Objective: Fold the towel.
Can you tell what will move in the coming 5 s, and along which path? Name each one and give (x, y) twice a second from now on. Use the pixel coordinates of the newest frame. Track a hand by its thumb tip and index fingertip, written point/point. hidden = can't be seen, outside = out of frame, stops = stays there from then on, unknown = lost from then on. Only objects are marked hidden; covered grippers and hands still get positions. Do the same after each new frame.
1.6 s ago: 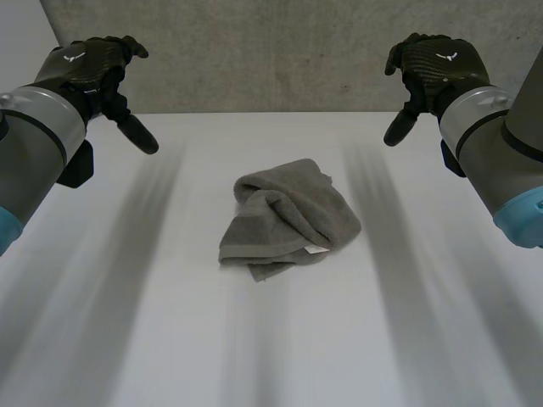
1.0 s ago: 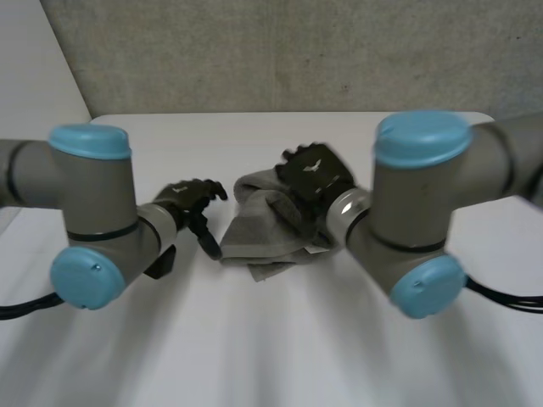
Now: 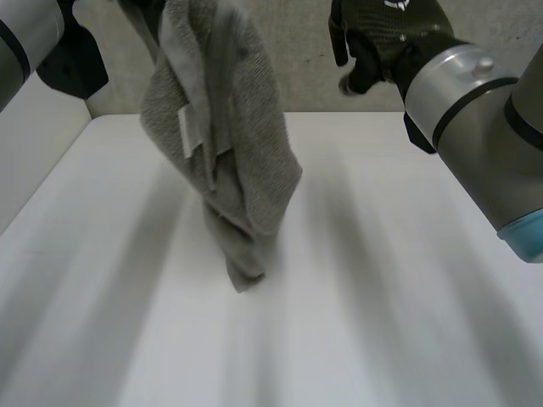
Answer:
gray towel: (222, 127) (257, 207) (279, 254) (279, 252) (277, 249) (271, 243) (270, 225) (276, 188) (233, 58) (259, 187) (271, 198)
left black five-fingered robot hand: (154, 21)/(170, 0) (206, 125)/(228, 61) (228, 208)/(252, 127) (207, 258)/(223, 201) (190, 285)/(202, 243) (179, 275)/(191, 236) (171, 242)/(181, 205) (167, 174)/(170, 136) (117, 58)/(123, 24) (153, 250)/(171, 220) (143, 244)/(154, 214)
right black five-fingered robot hand: (344, 87)/(341, 62) (373, 149)/(361, 99) (378, 213)/(358, 149) (346, 281)/(321, 218) (333, 305)/(307, 249) (347, 263)/(329, 223) (356, 205)/(344, 175) (356, 123)/(348, 92) (378, 42)/(363, 13) (368, 229)/(344, 198) (402, 252)/(379, 219)

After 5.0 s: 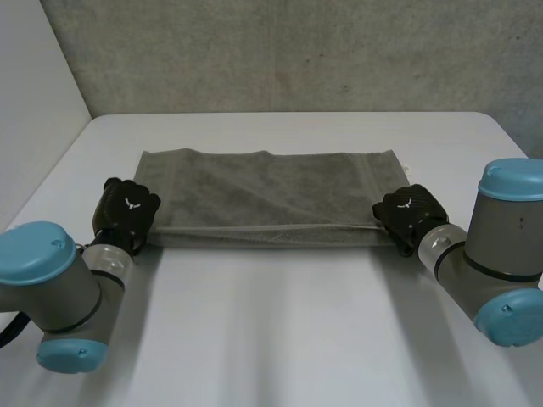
gray towel: (271, 198) (272, 197) (277, 204) (288, 221) (298, 234) (300, 231) (300, 231) (305, 231) (296, 235) (287, 239) (279, 242)
left black five-fingered robot hand: (143, 244)/(154, 214) (128, 238)/(141, 207) (125, 232)/(139, 201) (142, 224)/(157, 195) (156, 215)/(172, 187) (160, 202)/(177, 166) (158, 259)/(175, 183) (157, 265)/(174, 188) (157, 264)/(174, 187) (158, 263)/(174, 186) (168, 265)/(183, 188)
right black five-fingered robot hand: (402, 252)/(379, 219) (421, 242)/(399, 207) (433, 229)/(413, 196) (435, 214)/(416, 186) (434, 200)/(416, 173) (418, 193)/(399, 142) (440, 256)/(418, 198) (484, 240)/(466, 206) (438, 259)/(418, 219) (392, 278)/(369, 233) (355, 287)/(331, 238)

